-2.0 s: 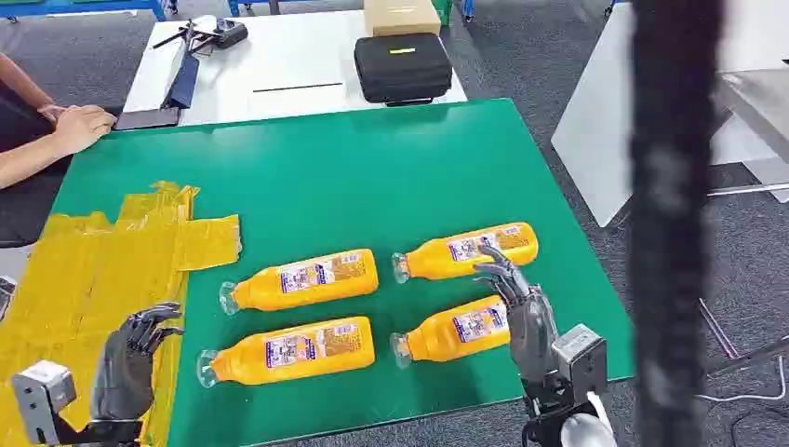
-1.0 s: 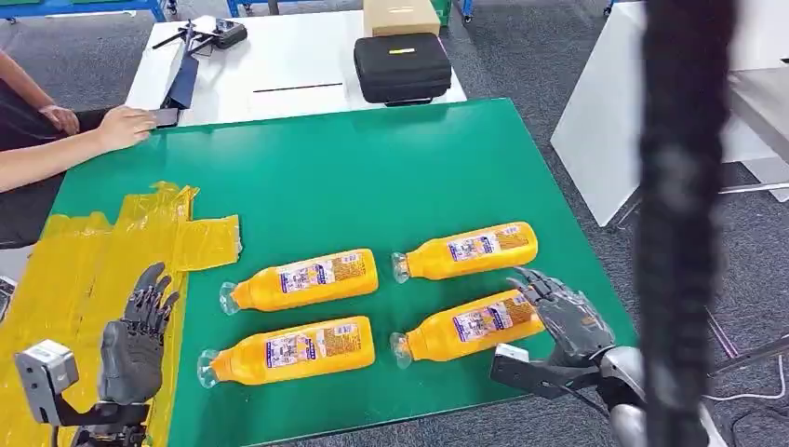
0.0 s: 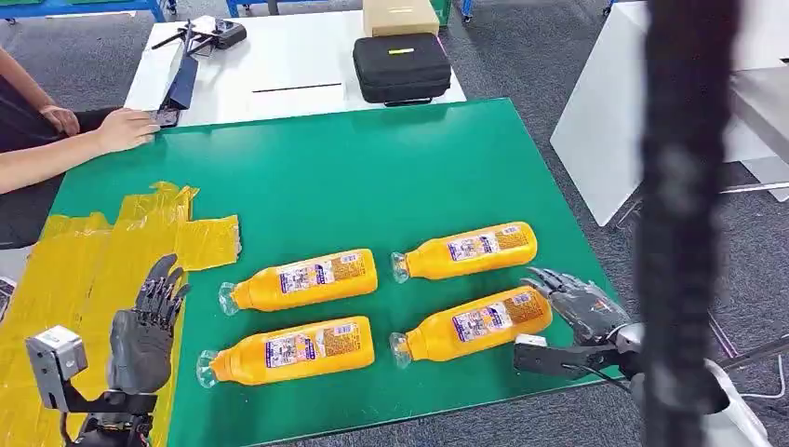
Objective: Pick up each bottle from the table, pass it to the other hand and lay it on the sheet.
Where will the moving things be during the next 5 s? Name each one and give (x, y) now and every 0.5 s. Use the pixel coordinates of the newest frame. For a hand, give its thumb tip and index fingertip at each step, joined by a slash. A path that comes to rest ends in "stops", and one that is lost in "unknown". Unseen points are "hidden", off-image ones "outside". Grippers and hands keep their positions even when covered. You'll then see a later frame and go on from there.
orange detergent bottle: (475, 326) (475, 326) (471, 325) (463, 304) (456, 251) (449, 198) (314, 206) (274, 210) (264, 229) (253, 248) (249, 248)
left robot hand: (123, 312)/(174, 256) (125, 309)/(175, 256) (130, 305)/(179, 254) (147, 298)/(185, 246) (174, 294)/(193, 234) (202, 289)/(200, 222) (269, 265)/(242, 179) (279, 251)/(237, 185) (273, 252)/(246, 185) (267, 253)/(255, 184) (269, 251)/(246, 207)
right robot hand: (542, 338)/(521, 279) (513, 338)/(493, 285) (490, 343)/(474, 292) (472, 330)/(467, 283) (449, 292)/(463, 246) (427, 253)/(459, 210) (322, 265)/(333, 200) (293, 274)/(300, 204) (280, 289)/(285, 219) (266, 304)/(270, 234) (265, 305)/(265, 228)
human hand on the left: (136, 114)/(160, 126) (118, 107)/(136, 116) (116, 111)/(136, 123) (111, 115)/(134, 129) (105, 109)/(132, 124) (99, 104)/(129, 120) (91, 98)/(126, 116) (102, 100)/(132, 120) stops

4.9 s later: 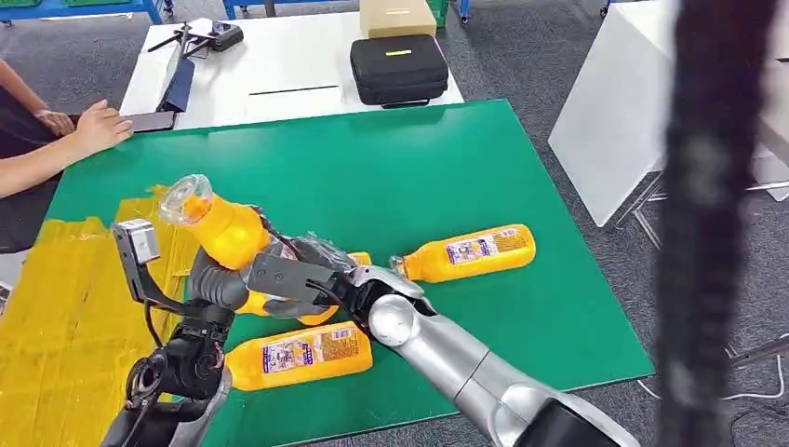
orange detergent bottle: (253, 251) (234, 237) (117, 253) (112, 297) (136, 311) stops
orange detergent bottle: (288, 356) (288, 356) (288, 356) (288, 356) (288, 356) (288, 356) (287, 358) (278, 357) (281, 349) (302, 307) (332, 249)
left robot hand: (266, 253)/(255, 207) (279, 243)/(207, 204) (173, 261)/(141, 208) (162, 302)/(154, 252) (181, 318)/(173, 263) (195, 296)/(170, 251) (142, 235)/(119, 197) (87, 222)/(72, 167) (83, 230)/(68, 176) (46, 275)/(25, 224) (45, 285)/(45, 240)
right robot hand: (265, 305)/(264, 228) (263, 304)/(270, 226) (294, 313)/(280, 252) (297, 328)/(286, 268) (294, 353)/(283, 298) (315, 380)/(299, 321) (327, 384)/(318, 325) (314, 376)/(303, 325) (316, 373)/(309, 319) (343, 363)/(341, 293) (364, 329)/(377, 249)

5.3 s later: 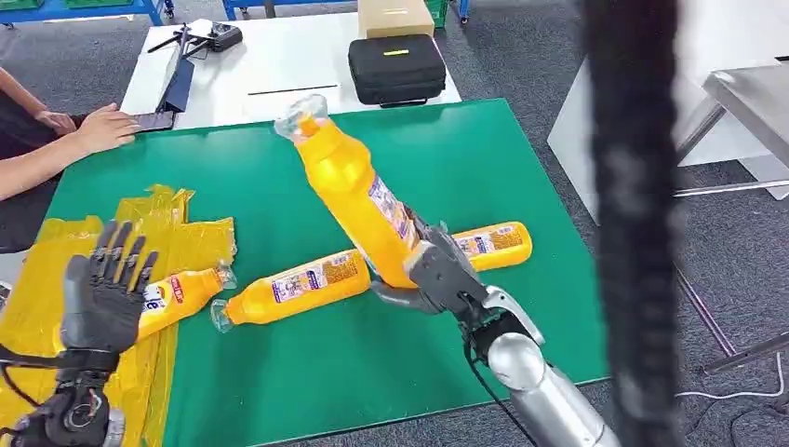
orange detergent bottle: (141, 315) (141, 315) (141, 315) (141, 315) (141, 315) (141, 315) (145, 239) (135, 137) (126, 104) stops
orange detergent bottle: (357, 198) (304, 184) (263, 200) (233, 220) (223, 227) (220, 229) (210, 223) (167, 204) (144, 241) (159, 274) (172, 280)
left robot hand: (76, 259)/(113, 221) (219, 237)/(223, 181) (256, 221)/(227, 175) (265, 220)/(235, 185) (266, 222)/(247, 193) (263, 222)/(245, 200) (248, 215)/(221, 190) (184, 221)/(148, 175) (164, 265)/(143, 212) (192, 283)/(184, 236) (215, 264)/(206, 225)
right robot hand: (372, 286)/(402, 207) (329, 266)/(351, 188) (297, 275)/(311, 198) (275, 284)/(284, 210) (264, 290)/(273, 215) (262, 290)/(269, 220) (264, 296)/(271, 226) (276, 311)/(282, 251) (289, 313)/(289, 256) (302, 301)/(301, 243) (326, 296)/(326, 243)
human hand on the left: (113, 105)/(139, 122) (115, 106)/(143, 121) (118, 107)/(149, 120) (119, 107)/(151, 120) (107, 119)/(130, 133) (106, 225)/(114, 247) (113, 225)/(122, 249) (119, 148)/(142, 170) (85, 122)/(101, 135) (50, 155)/(64, 160) (38, 175)/(58, 182)

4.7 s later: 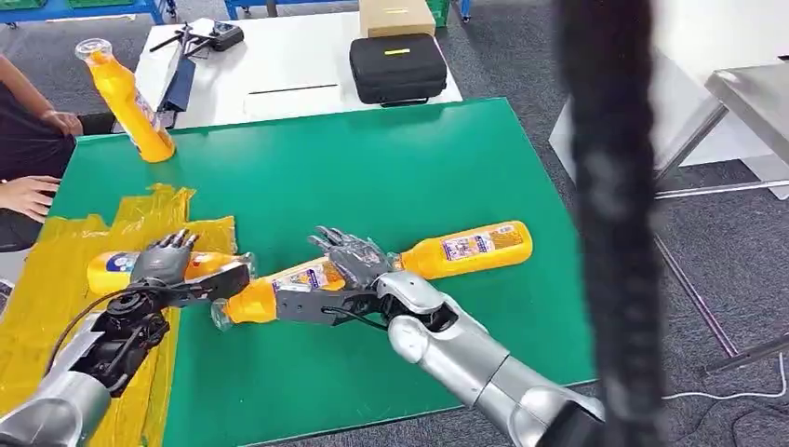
orange detergent bottle: (169, 274) (174, 285) (158, 272) (133, 219) (119, 145) (117, 132) (117, 132) (117, 132) (117, 132) (120, 138) (122, 140)
orange detergent bottle: (296, 289) (296, 289) (297, 287) (298, 286) (298, 286) (298, 286) (298, 289) (288, 306) (290, 310) (285, 327) (286, 335)
left robot hand: (203, 278)/(197, 233) (223, 255)/(211, 219) (157, 212)/(149, 171) (116, 191)/(113, 144) (107, 202)/(107, 151) (115, 196)/(124, 142) (118, 198)/(138, 137) (101, 207)/(129, 143) (99, 210)/(128, 146) (92, 208)/(122, 142) (86, 205)/(119, 140)
right robot hand: (308, 296)/(308, 238) (337, 296)/(337, 246) (344, 295)/(344, 245) (346, 294)/(346, 242) (327, 281)/(323, 223) (321, 291)/(315, 234) (320, 309)/(317, 257) (318, 325)/(312, 277) (316, 328)/(312, 283) (316, 343)/(311, 293) (317, 348)/(314, 299)
human hand on the left: (43, 178)/(62, 182) (35, 173)/(56, 183) (65, 207)/(88, 220) (81, 194)/(102, 208) (109, 164)/(134, 172) (82, 132)/(98, 144) (91, 127)/(111, 136) (94, 127)/(113, 136) (96, 131)/(115, 140) (91, 133)/(112, 144) (90, 133)/(111, 145)

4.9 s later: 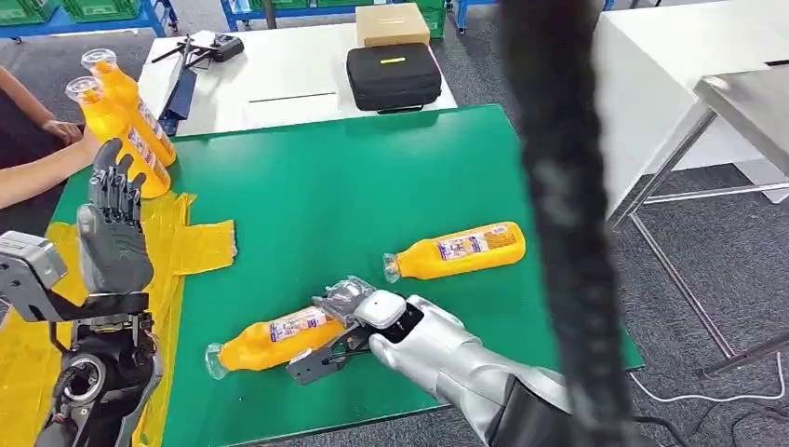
orange detergent bottle: (285, 337) (290, 328) (377, 211) (342, 171) (288, 169) (248, 195) (226, 209) (215, 217) (217, 215) (104, 185) (87, 207)
left robot hand: (86, 206)/(117, 140) (86, 201)/(125, 142) (84, 211)/(64, 177) (178, 210)/(147, 174) (253, 207)/(219, 167) (263, 205)/(221, 167) (268, 208)/(229, 177) (270, 210)/(234, 186) (268, 209)/(242, 188) (172, 187)/(117, 164) (140, 215)/(93, 182)
right robot hand: (317, 349)/(313, 300) (318, 345)/(319, 295) (392, 276)/(415, 210) (361, 236)/(384, 171) (315, 226)/(334, 162) (287, 248)/(304, 181) (268, 263)/(283, 193) (256, 272)/(270, 200) (256, 277)/(265, 205) (342, 275)/(343, 209) (397, 257)/(400, 185)

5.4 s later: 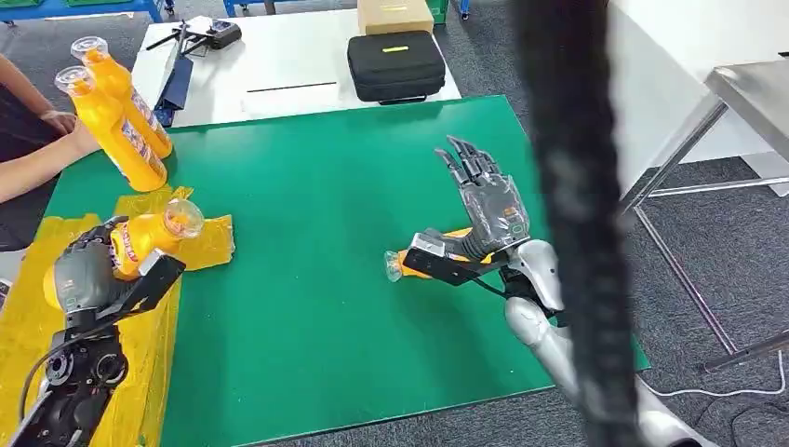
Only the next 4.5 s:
orange detergent bottle: (123, 252) (165, 288) (197, 290) (205, 298) (138, 249) (72, 201) (26, 156) (65, 122) (70, 115) (69, 115)
orange detergent bottle: (462, 251) (462, 251) (462, 251) (462, 251) (450, 254) (438, 258) (427, 249) (417, 191) (323, 179) (255, 188)
left robot hand: (148, 265)/(126, 219) (187, 306)/(185, 259) (242, 300)/(229, 247) (234, 265)/(235, 230) (221, 252)/(228, 216) (208, 239)/(220, 201) (198, 228)/(212, 189) (204, 225)/(208, 186) (263, 219)/(236, 161) (272, 203)/(236, 148)
right robot hand: (425, 235)/(435, 151) (438, 240)/(439, 172) (478, 262)/(471, 212) (491, 269)/(485, 222) (477, 274)/(472, 229) (464, 280)/(459, 236) (447, 277)/(448, 234) (415, 242)/(445, 193) (340, 243)/(363, 182) (291, 249)/(301, 184)
human hand on the left: (84, 123)/(108, 136) (89, 122)/(111, 135) (81, 136)/(97, 149) (138, 257)/(129, 291) (95, 226)/(98, 252) (52, 195)/(66, 213) (26, 166)/(50, 178) (72, 146)/(97, 158) (46, 173)/(67, 178) (39, 176)/(59, 178)
human hand on the right: (75, 119)/(69, 133) (81, 119)/(75, 133) (96, 122)/(89, 136) (91, 121)/(81, 136) (89, 127)/(80, 141) (87, 132)/(79, 146) (83, 135)/(76, 149) (73, 126)/(68, 141) (70, 125)/(65, 140) (67, 124)/(62, 139)

